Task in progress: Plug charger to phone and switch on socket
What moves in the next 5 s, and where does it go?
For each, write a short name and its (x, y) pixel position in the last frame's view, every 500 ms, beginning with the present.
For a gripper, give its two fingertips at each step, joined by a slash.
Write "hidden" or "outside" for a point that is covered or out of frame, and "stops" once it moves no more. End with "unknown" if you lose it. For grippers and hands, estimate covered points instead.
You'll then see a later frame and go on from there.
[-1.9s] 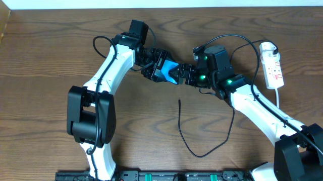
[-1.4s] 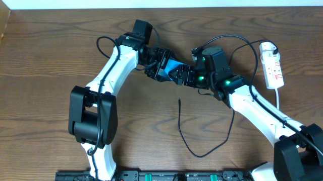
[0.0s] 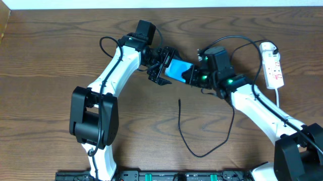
blue-screen Galaxy smartphone: (180, 71) (186, 47) (174, 44) (173, 43) (172, 38) (170, 40) (168, 41) (165, 43) (163, 43) (161, 43) (148, 44)
robot's left gripper: (171, 81)/(181, 60) (151, 58)/(164, 36) (149, 54)/(157, 29) (150, 49)/(155, 25) (150, 47)/(154, 26) (152, 44)/(155, 28) (153, 43)/(155, 30) (154, 38)/(155, 34) (154, 37)/(154, 36) (153, 37)/(154, 36) (140, 35)/(140, 34)
robot's right gripper: (183, 75)/(183, 75) (190, 50)/(190, 50) (178, 47)/(178, 47) (178, 47)/(178, 47) (179, 42)/(179, 42) (175, 44)/(175, 44) (170, 47)/(170, 47) (170, 47)/(170, 47) (170, 44)/(169, 50) (173, 34)/(169, 59) (188, 35)/(186, 51)

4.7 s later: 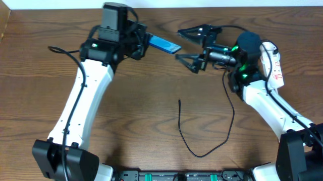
blue-screen Galaxy smartphone: (160, 43) (142, 47) (135, 54) (120, 53) (120, 53) (120, 53) (120, 53) (118, 51) (115, 49) (114, 45) (115, 39)
black charger cable: (221, 104) (221, 104) (221, 104) (221, 104) (221, 104) (221, 104) (221, 104) (215, 101) (209, 98) (204, 94) (200, 91)
robot's left gripper: (149, 36)/(149, 35) (143, 37)/(143, 36) (138, 41)/(139, 41) (124, 41)/(124, 40) (124, 41)/(124, 41) (124, 41)/(124, 41) (124, 41)/(124, 41) (124, 42)/(124, 41) (117, 36)/(117, 35) (120, 35)/(120, 35) (122, 33)/(122, 32)
robot's right gripper: (180, 33)/(177, 55) (184, 49)/(186, 61) (176, 79)/(193, 88) (168, 98)/(191, 102) (172, 105)/(193, 108) (179, 106)/(187, 108) (183, 107)/(183, 107) (162, 106)/(162, 106) (143, 99)/(143, 99) (146, 90)/(146, 90) (144, 82)/(144, 82)

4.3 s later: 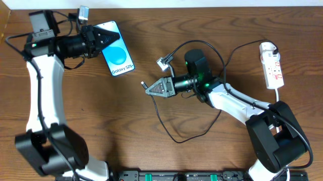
blue-screen Galaxy smartphone: (114, 48) (115, 41) (116, 34) (121, 29) (127, 28) (127, 29) (127, 29) (127, 25) (129, 23) stops
black charger cable: (206, 96) (201, 92) (197, 89) (194, 86) (192, 84) (192, 84) (192, 83) stops
robot's left gripper: (118, 37)/(118, 36) (123, 38)/(123, 37) (119, 24)/(119, 24) (126, 15)/(126, 15) (132, 17)/(132, 16) (132, 17)/(132, 16) (132, 17)/(132, 16) (132, 12)/(132, 11) (134, 11)/(134, 10) stops
robot's right gripper: (147, 91)/(147, 91) (144, 85)/(144, 85) (141, 73)/(141, 73) (136, 70)/(136, 70) (137, 67)/(137, 67) (137, 65)/(137, 65) (137, 64)/(137, 64) (137, 62)/(137, 62) stops

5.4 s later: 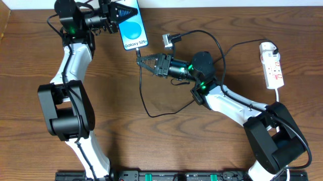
blue-screen Galaxy smartphone: (131, 24) (133, 24) (134, 24) (137, 24) (134, 26) (127, 26) (138, 37) (167, 66) (178, 79) (184, 88) (182, 87)
black charger cable: (192, 81) (192, 81) (193, 81) (194, 81) (192, 81) (191, 81) (195, 86) (206, 98) (213, 104) (218, 108) (218, 108)
robot's left gripper: (137, 11)/(137, 10) (139, 11)/(139, 11) (140, 10)/(139, 10) (142, 9)/(142, 8) (135, 11)/(135, 10) (130, 11)/(130, 10) (148, 26)/(148, 25) (178, 60)/(178, 60) (186, 79)/(186, 79) (188, 80)/(189, 80) (186, 80)/(187, 79)
robot's right gripper: (138, 60)/(138, 60) (139, 60)/(139, 60) (141, 58)/(141, 58) (144, 55)/(144, 56) (149, 52)/(154, 60) (172, 74)/(185, 84) (205, 72)/(223, 85) (221, 71)/(242, 86) stops

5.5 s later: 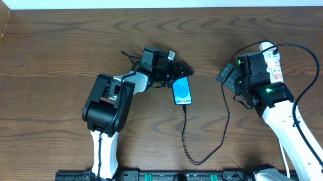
robot's left gripper: (183, 80)/(191, 74) (180, 80)/(189, 74) (178, 80)/(189, 73) (175, 80)/(188, 73) (173, 79)/(187, 73) (172, 78)/(185, 72) (169, 78)/(183, 71) (161, 77)/(177, 70) (149, 79)/(166, 74) (127, 71)/(148, 66) (115, 73)/(138, 67)

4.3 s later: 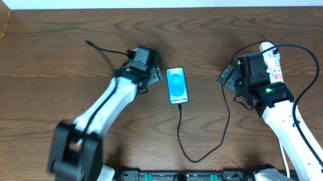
robot's left gripper: (136, 76)/(155, 71) (116, 72)/(138, 66) stops
robot's right gripper: (223, 74)/(244, 89) (223, 74)/(244, 88) (220, 74)/(243, 84) (249, 70)/(272, 82) (273, 56)/(295, 70) (271, 58)/(292, 70) (260, 56)/(280, 63) (259, 56)/(278, 61) (259, 56)/(278, 62) stops

